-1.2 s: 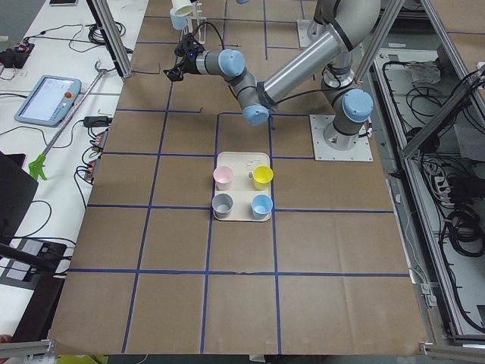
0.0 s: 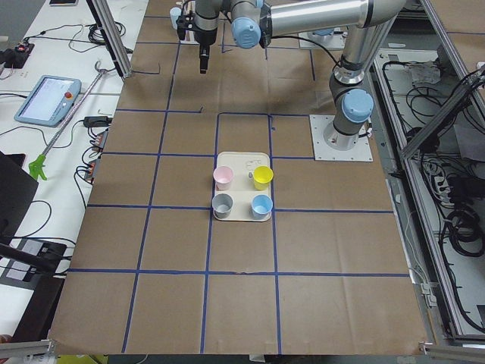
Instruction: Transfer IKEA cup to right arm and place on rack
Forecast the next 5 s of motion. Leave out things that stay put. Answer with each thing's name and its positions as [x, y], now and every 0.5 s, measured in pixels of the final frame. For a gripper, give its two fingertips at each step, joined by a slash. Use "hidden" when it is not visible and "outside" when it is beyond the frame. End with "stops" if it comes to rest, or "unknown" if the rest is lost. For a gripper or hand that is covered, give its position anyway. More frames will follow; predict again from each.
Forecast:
robot's left gripper: [208, 72]/[208, 56] [218, 65]/[219, 50] [215, 68]/[216, 53] [216, 65]/[217, 50] stops

